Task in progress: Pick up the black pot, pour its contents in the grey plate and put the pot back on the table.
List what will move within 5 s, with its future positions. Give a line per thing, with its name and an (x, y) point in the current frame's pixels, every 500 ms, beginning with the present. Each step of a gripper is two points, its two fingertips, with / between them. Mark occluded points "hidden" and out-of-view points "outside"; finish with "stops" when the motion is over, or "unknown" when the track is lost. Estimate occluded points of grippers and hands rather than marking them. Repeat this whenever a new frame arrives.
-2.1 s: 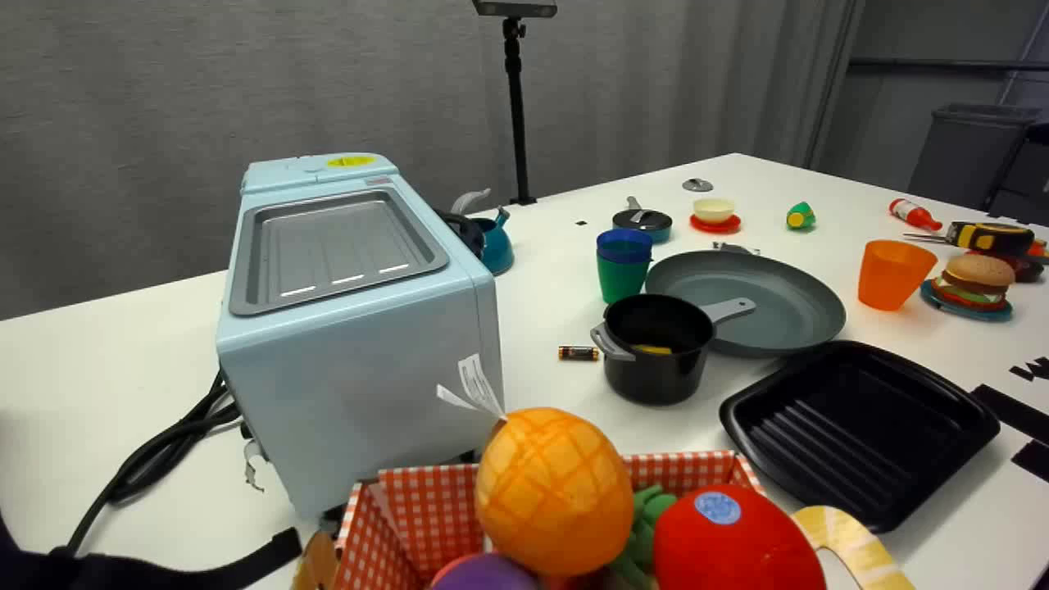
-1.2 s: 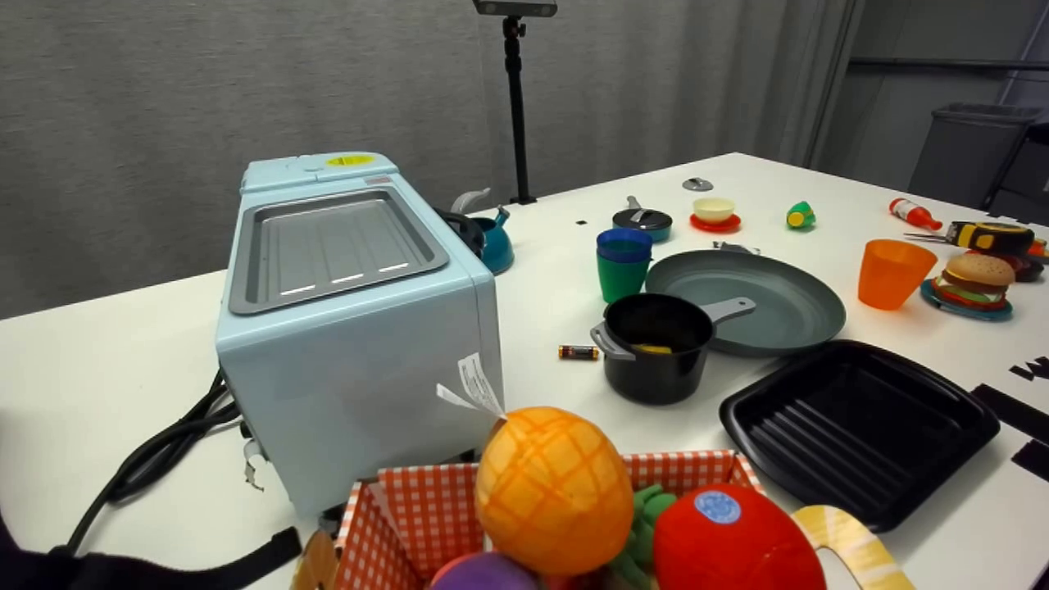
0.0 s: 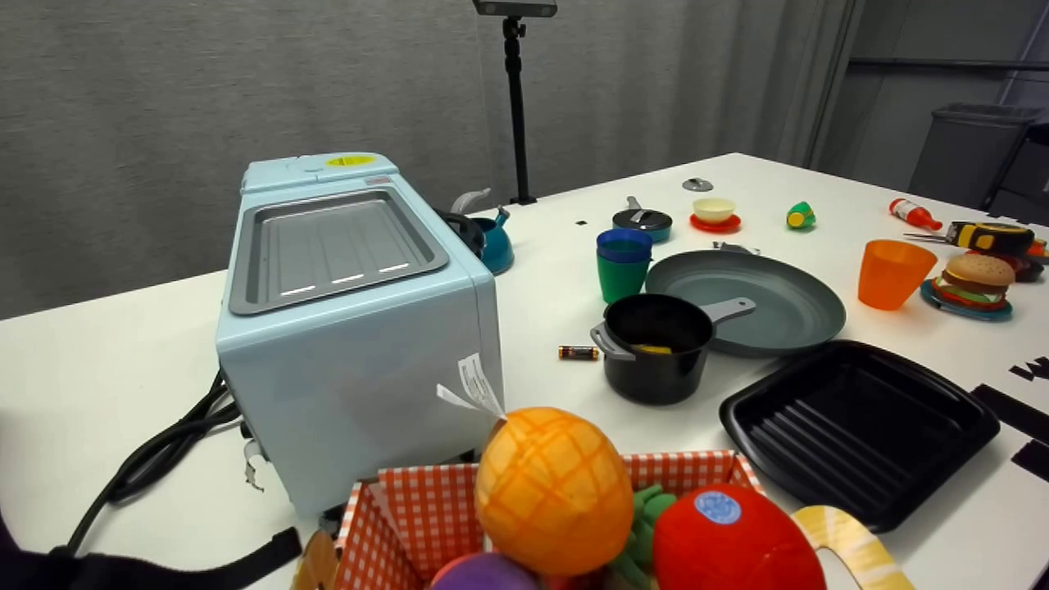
gripper: outside outside (1035, 83)/outside (1031, 87)/outside (926, 130)/(981, 149) (817, 197)/(873, 223) (787, 222)/(841, 249) (784, 228)/(838, 257) (733, 288)/(783, 328) (686, 297)/(729, 342) (686, 310)/(719, 345)

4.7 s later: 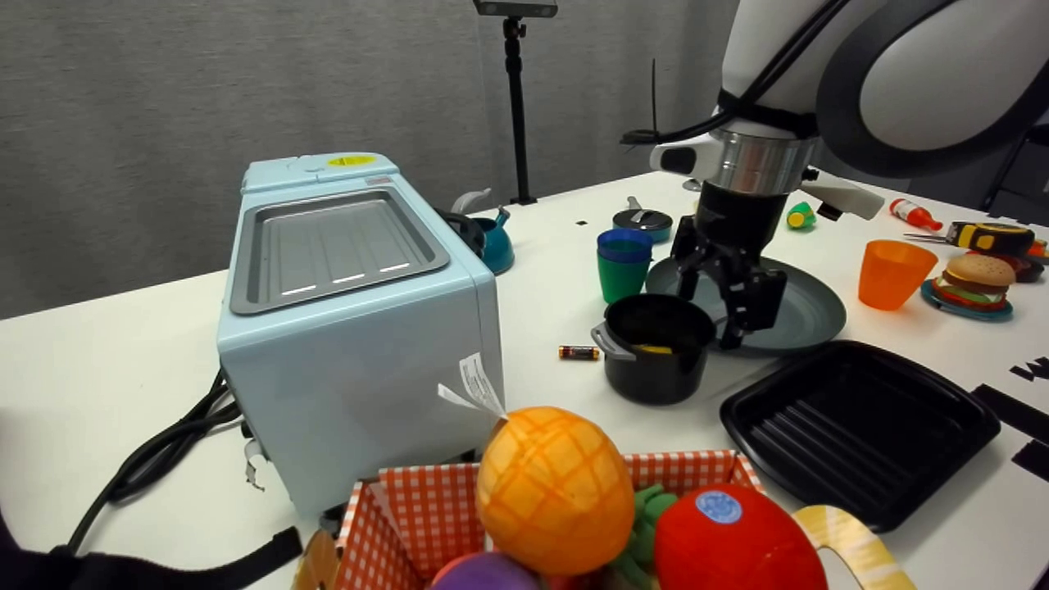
black pot with grey handles: (659, 347) (657, 346) (649, 343) (647, 309) (653, 280) (704, 280) (755, 280) (751, 259) (726, 231) (723, 220) (728, 207)
gripper: (684, 300)/(726, 345) (688, 312)/(712, 338) (690, 318)/(706, 336) (682, 310)/(696, 327) (702, 262)/(715, 278) (765, 255)/(779, 270) (819, 264)/(830, 275) (823, 269)/(831, 274) (783, 238)/(786, 237) (789, 240)/(791, 229) (793, 236)/(796, 217)

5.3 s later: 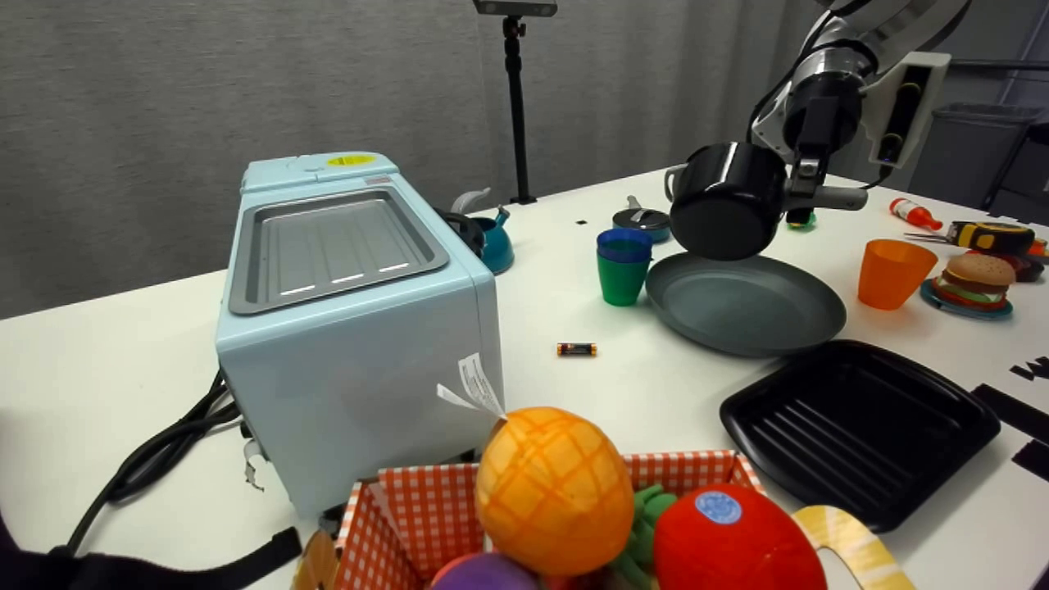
black pot with grey handles: (731, 200) (759, 182) (761, 154) (749, 134) (759, 108) (765, 91) (764, 82) (764, 73) (781, 100) (799, 129) (818, 159)
yellow toy fry: hidden hidden hidden (756, 195) (750, 261) (754, 302) (765, 305) (776, 308) stops
gripper: (802, 226)/(807, 204) (833, 212)/(841, 184) (831, 190)/(842, 157) (815, 176)/(827, 142) (822, 155)/(838, 119) (839, 132)/(857, 94) (827, 120)/(845, 82) (827, 123)/(844, 86) (839, 145)/(857, 109) (852, 179)/(877, 148) (857, 211)/(886, 187)

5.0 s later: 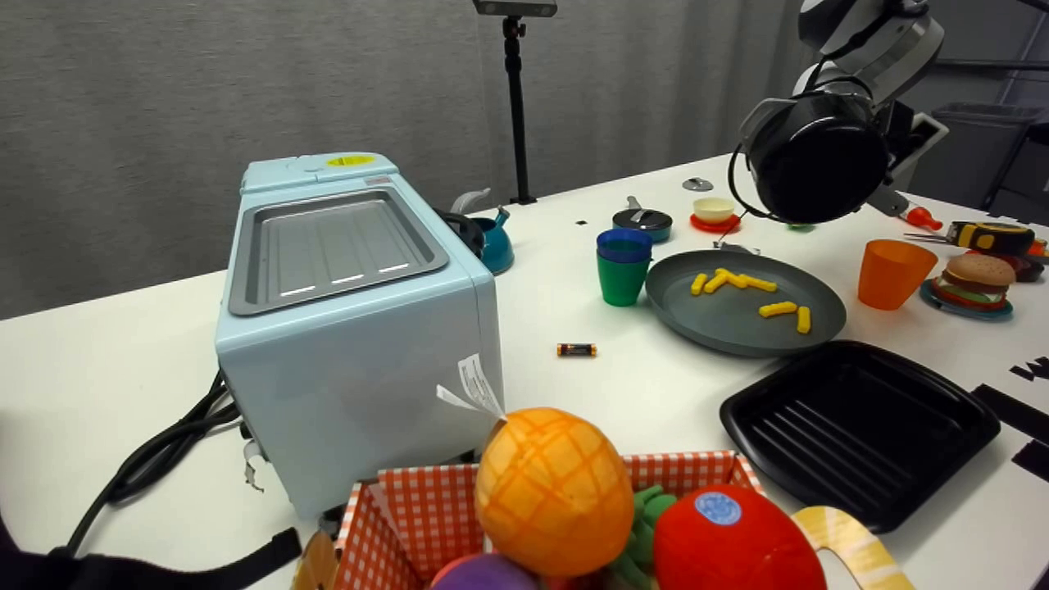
black pot with grey handles: (818, 159) (780, 193) (736, 211) (714, 219) (687, 199) (632, 137) (653, 185) (674, 233) (679, 277) (671, 318) (664, 335)
gripper: (857, 211)/(886, 187) (810, 239)/(836, 225) (759, 247)/(782, 242) (737, 248)/(756, 247) (713, 238)/(731, 240) (639, 141)/(657, 142) (605, 94)/(620, 95) (694, 188)/(711, 194) (759, 282)/(781, 292) (726, 309)/(742, 322) (716, 315)/(728, 330)

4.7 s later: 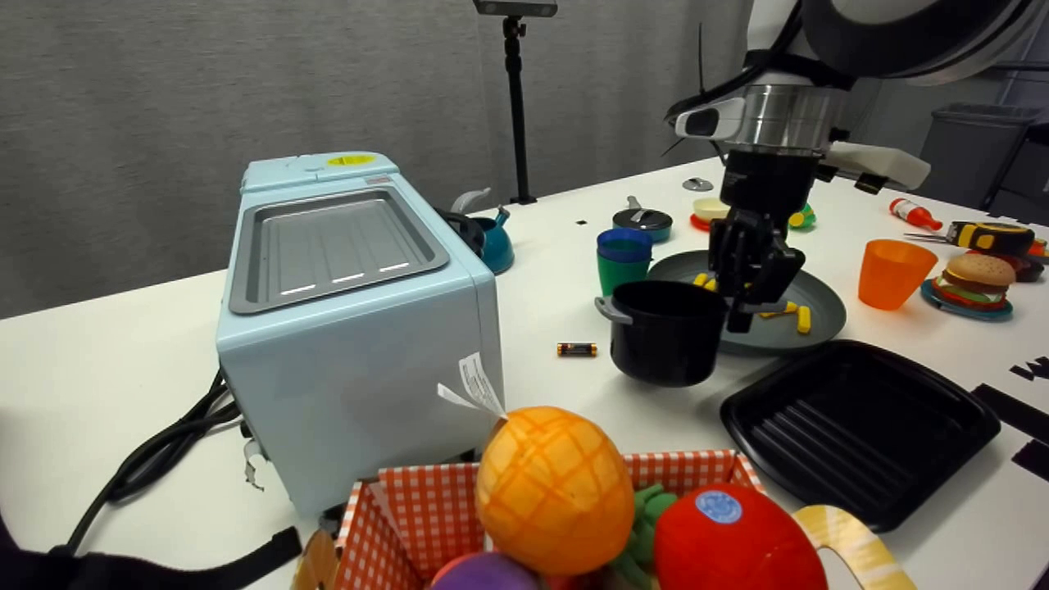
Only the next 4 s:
gripper: (722, 316)/(737, 331) (712, 313)/(724, 328) (702, 295)/(725, 327) (696, 288)/(718, 324) (704, 193)/(715, 217) (746, 103)/(755, 116) (760, 85)/(770, 95) stops

